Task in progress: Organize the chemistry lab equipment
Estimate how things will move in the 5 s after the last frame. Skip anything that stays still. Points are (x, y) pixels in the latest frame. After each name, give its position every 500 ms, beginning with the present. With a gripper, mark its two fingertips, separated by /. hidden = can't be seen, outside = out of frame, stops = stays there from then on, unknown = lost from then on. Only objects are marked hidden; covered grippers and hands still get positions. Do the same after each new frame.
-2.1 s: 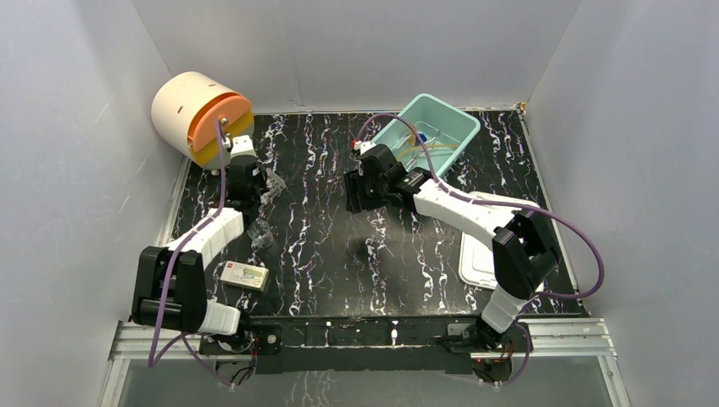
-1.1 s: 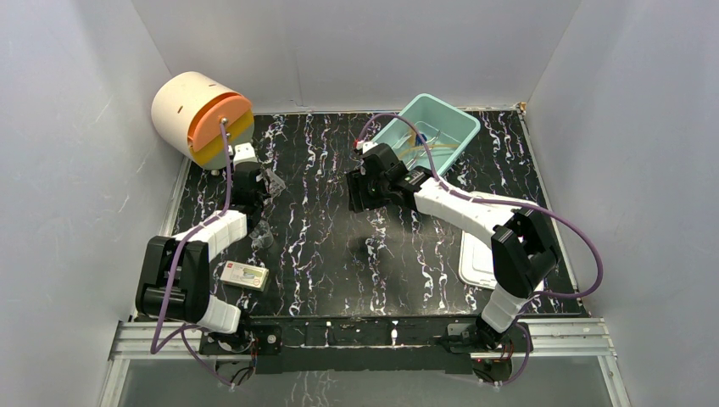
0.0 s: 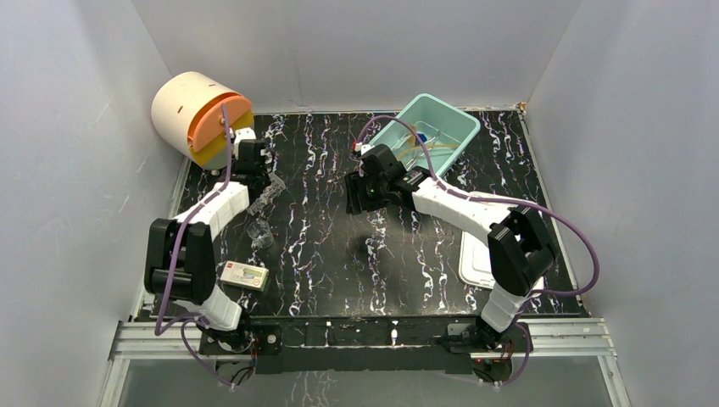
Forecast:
robot's left gripper: (247, 180)/(256, 178) (249, 184)/(255, 183) (248, 182)/(252, 181) (247, 183)/(255, 181) (250, 183)/(253, 183) (249, 185)/(252, 184) (248, 193)/(252, 192) (249, 193)/(254, 192) (241, 178)/(253, 174) (228, 214)/(248, 203) (245, 251)/(261, 241)
robot's right gripper: (348, 210)/(364, 205) (348, 210)/(363, 206) (348, 210)/(363, 206) (348, 210)/(363, 206) (347, 210)/(363, 206) (347, 210)/(363, 207) (347, 210)/(363, 207) (347, 210)/(363, 207) (347, 210)/(363, 207) (319, 223)/(334, 217) (321, 220)/(337, 216)

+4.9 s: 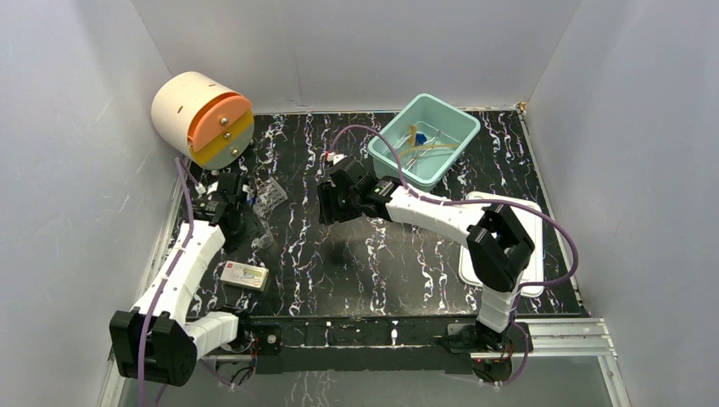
clear glass beaker: (261, 234) (261, 234) (262, 236) (282, 228) (291, 220) (293, 219) (294, 221) (297, 222) (324, 189) (388, 128) (424, 141)
robot's left gripper: (240, 246)/(256, 236) (243, 243)/(257, 234) (246, 237)/(252, 234) (254, 234)/(254, 234) (277, 222)/(278, 222) (282, 217)/(283, 217) (281, 220)/(282, 220) (282, 220)/(283, 220) (278, 217)/(290, 212) (271, 190)/(291, 180) (273, 192)/(293, 181)
robot's right gripper: (321, 220)/(336, 216) (322, 220)/(338, 216) (323, 220)/(338, 217) (321, 220)/(336, 215) (296, 234)/(315, 219) (301, 221)/(317, 216) (294, 222)/(312, 215) (299, 217)/(308, 214) (311, 215)/(311, 215) (353, 161)/(353, 161) (428, 119)/(428, 119)

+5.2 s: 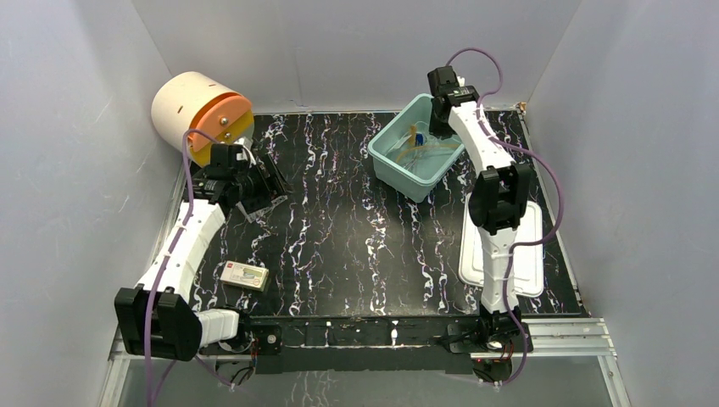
clear glass beaker: (438, 146) (433, 154) (426, 162) stops
white bin lid: (501, 244) (501, 244) (501, 244) (501, 244) (501, 244) (501, 244) (502, 244) (500, 244) (491, 242) (486, 244) (481, 244)
robot's left gripper: (272, 202)/(292, 190) (268, 211)/(290, 198) (267, 211)/(289, 198) (265, 209)/(288, 197) (276, 201)/(300, 193) (286, 198)/(312, 192) (285, 190)/(315, 185) (291, 191)/(321, 185) (344, 213)/(371, 212) (395, 234)/(416, 237) (431, 253)/(445, 255)
robot's right gripper: (442, 137)/(442, 137) (441, 151)/(441, 151) (436, 153)/(442, 153) (437, 135)/(453, 137) (467, 172)/(486, 178) (459, 237)/(475, 245) (458, 244)/(475, 252) (465, 245)/(469, 246) (458, 226)/(461, 228) (453, 229)/(456, 231) (449, 228)/(451, 231)

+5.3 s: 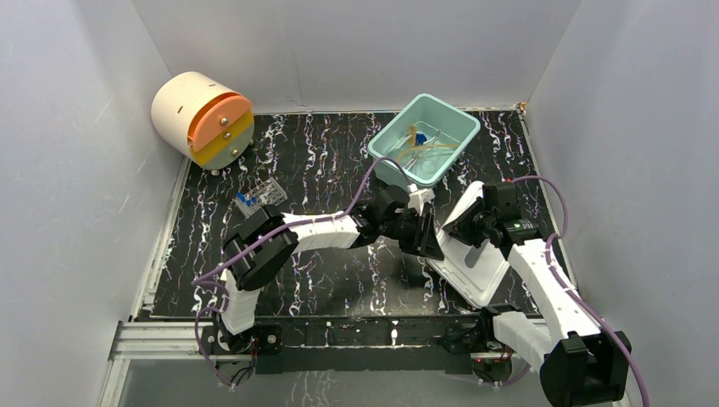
white bin lid: (477, 244) (474, 230) (453, 171) (410, 124) (385, 85) (381, 75) (388, 85) (405, 101) (422, 120) (425, 125) (426, 131)
robot's left gripper: (436, 257)/(443, 258) (436, 247)/(439, 247) (418, 189)/(421, 189) (373, 146)/(375, 144) (343, 111)/(343, 108) (339, 108)/(338, 106) (339, 121)/(338, 107) (322, 148)/(334, 128) (319, 168)/(333, 148) stops
robot's right gripper: (447, 228)/(450, 231) (445, 205)/(459, 218) (456, 157)/(473, 169) (438, 136)/(457, 149) (420, 93)/(438, 109) (416, 71)/(421, 80) (421, 79)/(422, 82) (441, 96)/(442, 100) (448, 122)/(449, 126) (454, 123)/(455, 126) (454, 130)/(455, 134)

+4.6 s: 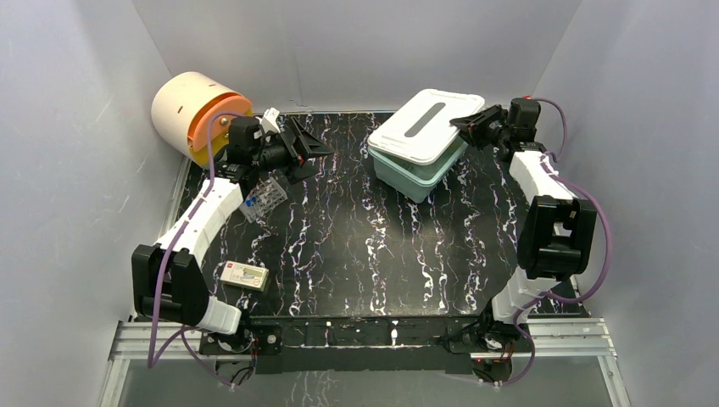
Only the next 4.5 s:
white bin lid: (426, 126) (426, 131) (426, 135) (425, 136) (425, 136) (424, 137) (429, 141) stops
robot's left gripper: (319, 170)/(333, 150) (319, 170)/(333, 150) (320, 170)/(334, 151) (320, 170)/(334, 150) (320, 173)/(334, 153) (320, 173)/(334, 153) (320, 173)/(334, 154) (318, 178)/(333, 159) (310, 184)/(328, 164) (286, 185)/(310, 164)
robot's right gripper: (454, 122)/(455, 126) (454, 130)/(455, 134) (460, 136)/(463, 144) (470, 143)/(478, 157) (456, 149)/(471, 166) (450, 150)/(463, 164) (458, 153)/(467, 164) (454, 131)/(473, 143) (435, 144)/(456, 150) (437, 144)/(458, 149)

